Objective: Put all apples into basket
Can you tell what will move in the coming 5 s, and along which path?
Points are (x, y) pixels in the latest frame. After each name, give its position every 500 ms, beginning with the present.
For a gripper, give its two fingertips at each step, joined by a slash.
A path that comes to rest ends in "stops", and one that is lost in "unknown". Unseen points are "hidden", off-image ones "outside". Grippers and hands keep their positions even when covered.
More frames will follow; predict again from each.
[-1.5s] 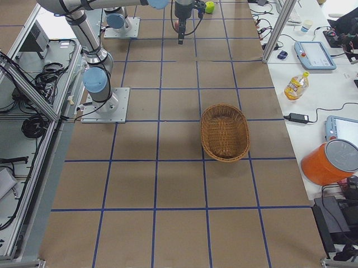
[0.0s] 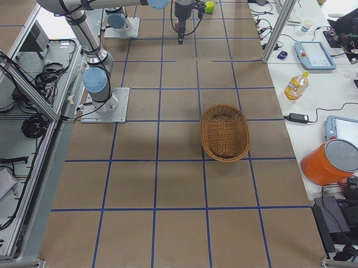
red apple: (180, 26) (180, 26) (180, 26) (180, 26) (180, 26) (180, 26) (180, 26) (185, 28) (195, 32) (202, 41) (202, 55)
robot's left gripper: outside (180, 5)/(183, 12) (179, 13)/(182, 19) (180, 17)/(183, 22) (176, 21)/(179, 27) (177, 24)/(180, 29) (179, 24)/(181, 29) (180, 25)/(182, 29) (192, 24)/(195, 27) (201, 38)/(205, 42) (198, 50)/(202, 56)

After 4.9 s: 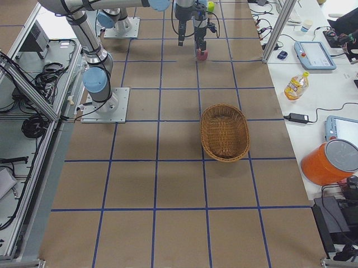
red apple: (202, 55) (202, 55) (202, 55) (202, 55) (202, 55) (202, 55) (202, 56) (205, 60) (210, 67) (215, 75) (219, 90)
robot's left gripper: (198, 48)/(202, 54) (202, 46)/(207, 51) (209, 14)/(213, 19) outside outside/(188, 2) (184, 2)/(185, 6) (185, 7)/(185, 11) (186, 3)/(188, 6) (195, 7)/(197, 11) (201, 21)/(204, 24) (203, 45)/(207, 49)
robot's right gripper: (181, 35)/(180, 46) (182, 40)/(181, 50) (190, 43)/(189, 54) (199, 42)/(198, 52) (202, 41)/(200, 50) (202, 45)/(200, 53) (202, 48)/(200, 57) (203, 51)/(201, 59) (206, 50)/(204, 58) (214, 59)/(212, 68) (219, 90)/(219, 100)

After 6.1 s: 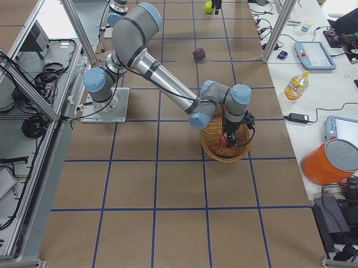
dark purple apple: (199, 54) hidden hidden hidden hidden (199, 54) (199, 54) (203, 57) (211, 63) (219, 69) (224, 91)
green apple: (209, 7) (209, 7) (208, 7) (208, 7) hidden hidden hidden (212, 1) hidden hidden (202, 48)
robot's left gripper: (212, 11)/(216, 17) outside/(215, 2) (213, 1)/(214, 6) (210, 4)/(211, 9) (210, 2)/(212, 8) (209, 4)/(211, 9) (207, 6)/(208, 10) outside/(215, 5) (213, 8)/(215, 13) (208, 23)/(212, 28) (203, 44)/(207, 50)
robot's right gripper: (225, 136)/(228, 147) (225, 136)/(228, 150) (219, 116)/(223, 130) (216, 69)/(220, 80) (204, 45)/(208, 54) (200, 43)/(203, 53) (198, 45)/(201, 55) (199, 50)/(202, 59) (202, 52)/(204, 60) (220, 60)/(221, 69) (228, 87)/(231, 97)

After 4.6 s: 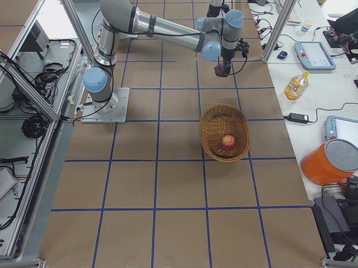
dark purple apple: (221, 70) (225, 97) (223, 118) (221, 128) (220, 131) stops
green apple: hidden (202, 48) (202, 54) stops
robot's left gripper: (208, 29)/(212, 34) (201, 46)/(205, 52) (198, 50)/(203, 57) (211, 26)/(216, 32) outside outside outside outside outside outside outside
robot's right gripper: (224, 66)/(225, 75) (227, 93)/(231, 103) (225, 116)/(229, 127) (223, 126)/(226, 138) (222, 121)/(225, 134) (220, 90)/(225, 103) (214, 57)/(216, 67) (208, 47)/(208, 57) (205, 45)/(204, 54) (203, 46)/(202, 55) (202, 49)/(201, 58)

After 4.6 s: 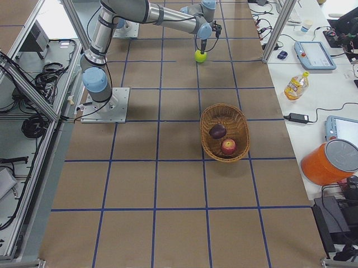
green apple: (200, 56) (200, 56) (200, 56) (200, 56) (200, 56) (204, 54) (209, 64) (215, 83) (221, 101) (223, 112) (222, 116)
robot's right gripper: (203, 46)/(202, 55) (202, 50)/(201, 59) (202, 50)/(201, 59) (202, 49)/(201, 58) (201, 51)/(200, 60) (203, 52)/(202, 60) (213, 54)/(212, 62) (224, 73)/(225, 82) (225, 100)/(228, 110) (223, 109)/(225, 120) (219, 101)/(222, 114)

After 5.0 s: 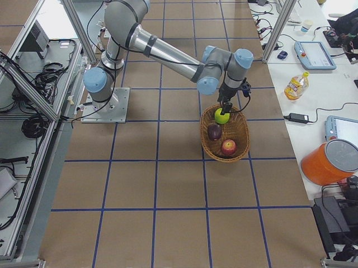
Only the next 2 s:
robot's right gripper: (219, 100)/(221, 112) (204, 64)/(205, 76) (185, 46)/(185, 57) (177, 42)/(177, 53) (178, 39)/(178, 50)

